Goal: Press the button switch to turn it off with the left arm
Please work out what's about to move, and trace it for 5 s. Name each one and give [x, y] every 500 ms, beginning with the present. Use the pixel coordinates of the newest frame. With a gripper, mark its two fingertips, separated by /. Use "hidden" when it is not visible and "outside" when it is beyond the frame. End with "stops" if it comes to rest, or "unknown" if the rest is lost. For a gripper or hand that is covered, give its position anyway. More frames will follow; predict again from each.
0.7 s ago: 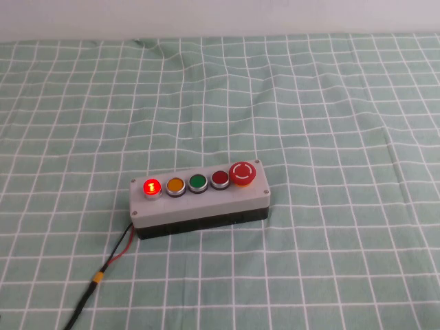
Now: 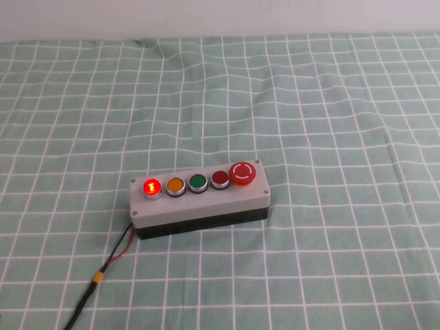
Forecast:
robot's left gripper: outside outside outside outside outside outside outside outside [41, 147]/[42, 147] [128, 160]/[128, 160] [149, 166]/[149, 166]

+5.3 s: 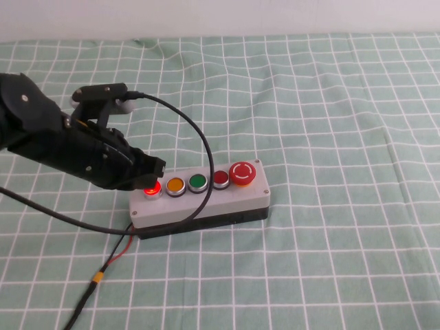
robot's left gripper: [153, 181]/[153, 181] [148, 182]/[148, 182] [141, 173]/[141, 173] [106, 126]/[106, 127] outside outside outside outside [21, 314]/[21, 314] stops

